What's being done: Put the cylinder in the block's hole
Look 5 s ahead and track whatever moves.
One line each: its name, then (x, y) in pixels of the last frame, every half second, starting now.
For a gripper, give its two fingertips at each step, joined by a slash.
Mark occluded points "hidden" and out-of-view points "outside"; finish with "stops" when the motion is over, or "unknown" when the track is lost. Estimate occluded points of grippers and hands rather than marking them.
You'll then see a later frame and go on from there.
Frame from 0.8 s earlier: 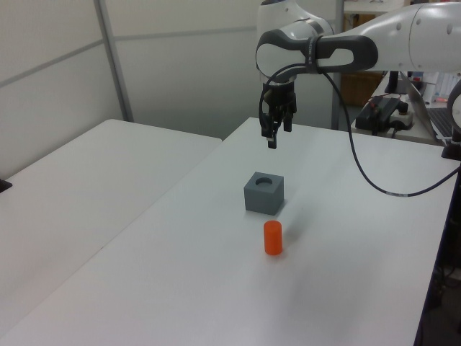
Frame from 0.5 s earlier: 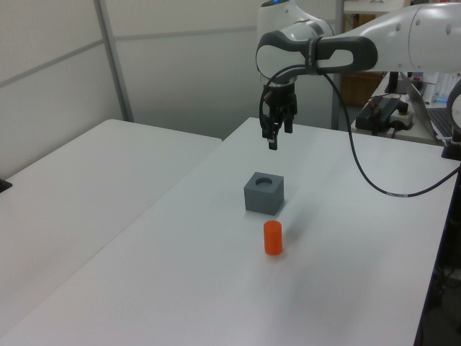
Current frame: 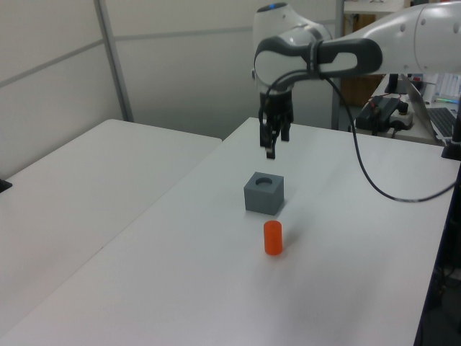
orange cylinder: (273, 238) (273, 238) (273, 238) (271, 237) (258, 207) (262, 185) (265, 172) (266, 174) (269, 178) stops
gripper: (285, 142)/(272, 158) (273, 196)/(265, 217) (279, 211)/(273, 233) (277, 225)/(276, 238) (265, 197)/(261, 209) (275, 155)/(268, 164) (272, 162)/(265, 171) (273, 156)/(263, 170) (285, 126)/(271, 142) (287, 128)/(273, 144) (292, 125)/(278, 141)

